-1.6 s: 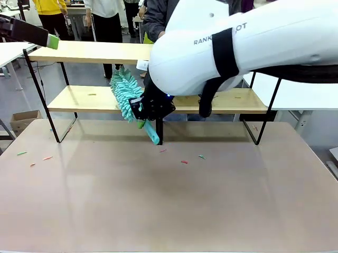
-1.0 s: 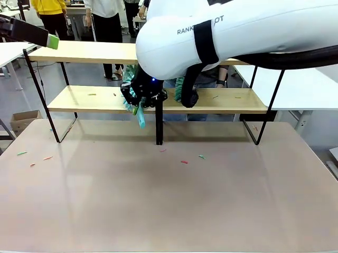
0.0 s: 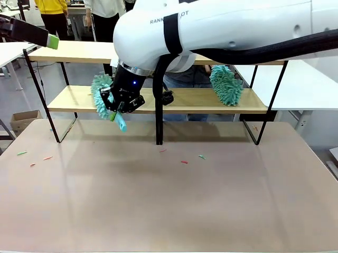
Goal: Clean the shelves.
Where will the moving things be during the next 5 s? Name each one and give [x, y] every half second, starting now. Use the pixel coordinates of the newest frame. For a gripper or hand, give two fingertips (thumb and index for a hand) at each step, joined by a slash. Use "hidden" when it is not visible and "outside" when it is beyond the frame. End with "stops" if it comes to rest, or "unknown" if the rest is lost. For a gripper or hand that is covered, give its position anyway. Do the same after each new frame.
turquoise chenille duster: [107, 101] [103, 114] [105, 126] [145, 155] [195, 148] [259, 89] [323, 30] hidden hidden hidden [332, 22]
turquoise chenille duster: [224, 83] [237, 85] [242, 85] [220, 82] [207, 80] hidden hidden hidden hidden hidden hidden
small yellow scrap: [91, 94] hidden hidden hidden [35, 179] stops
hand on the left: outside outside outside outside [181, 84]/[178, 90] [165, 100]/[162, 105] [148, 115]/[146, 121] [147, 116]/[145, 122] [147, 114]/[145, 121] [153, 115]/[151, 121] [161, 112]/[160, 119]
hand on the right: [211, 69]/[212, 73] [222, 69]/[222, 74] [230, 69]/[229, 75] outside outside outside [205, 115]/[205, 120] [207, 116]/[208, 121] [203, 114]/[203, 120] [205, 112]/[204, 116] [212, 113]/[211, 118]
robot's left gripper: [55, 43]/[21, 32] [55, 43]/[21, 32] [55, 43]/[21, 32] [55, 43]/[21, 32] [55, 43]/[21, 32] [55, 43]/[21, 32] [55, 43]/[21, 32] [55, 43]/[21, 32] [55, 43]/[21, 32] [55, 43]/[21, 32] [62, 59]/[37, 58]
robot's right gripper: [116, 119]/[112, 119] [116, 123]/[112, 122] [141, 125]/[138, 124] [172, 141]/[171, 141] [251, 205]/[252, 206] [262, 168]/[263, 169] outside outside outside outside outside

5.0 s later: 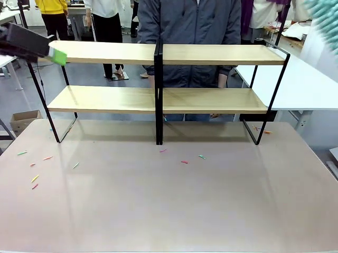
turquoise chenille duster: [332, 22] [301, 67] [271, 112] [259, 152] [260, 175] [261, 181] [261, 181] stops
robot's left gripper: [62, 59]/[37, 58] outside [14, 137]/[20, 165] [9, 134]/[15, 162] stops
robot's right gripper: outside outside [322, 131]/[323, 135] [299, 158]/[300, 161] [300, 181]/[304, 191] [314, 168]/[317, 182] outside outside outside outside [337, 169]/outside

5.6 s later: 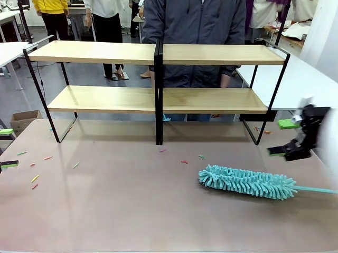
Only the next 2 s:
robot's right gripper: [271, 151]/[280, 125] [279, 163]/[294, 130] [273, 167]/[286, 135] stops

